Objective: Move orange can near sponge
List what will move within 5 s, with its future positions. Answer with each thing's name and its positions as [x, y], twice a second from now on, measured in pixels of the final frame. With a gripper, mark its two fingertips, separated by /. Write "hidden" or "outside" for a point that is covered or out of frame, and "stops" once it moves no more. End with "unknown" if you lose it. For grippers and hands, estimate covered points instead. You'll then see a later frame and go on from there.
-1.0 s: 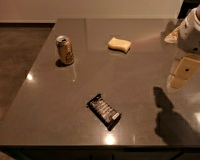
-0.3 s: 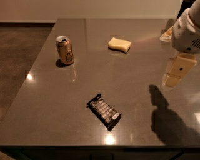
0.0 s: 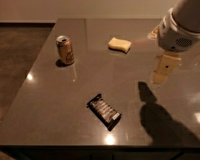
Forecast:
orange can: [65, 50] [65, 50] [65, 50] [65, 50] [65, 50] [65, 50] [65, 50] [65, 50] [66, 50] [72, 45] [85, 40]
robot gripper: [154, 86]/[149, 37] [130, 77]/[128, 33] [108, 69]/[109, 31] [92, 64]/[97, 31] [77, 62]/[85, 32] [67, 59]/[75, 33] [58, 58]/[67, 34] [57, 53]/[64, 37] [56, 49]/[60, 40] [62, 44]/[67, 35] [75, 38]/[80, 30]

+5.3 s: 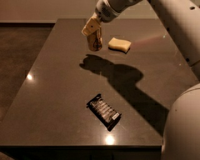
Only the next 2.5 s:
orange can: [94, 36] [104, 39] [114, 41] [122, 43] [123, 44] [124, 45]
robot gripper: [84, 34]/[89, 26] [94, 36]/[100, 28] [105, 38]/[110, 31] [112, 40]/[117, 32] [113, 43]/[118, 33] [113, 45]/[119, 34]

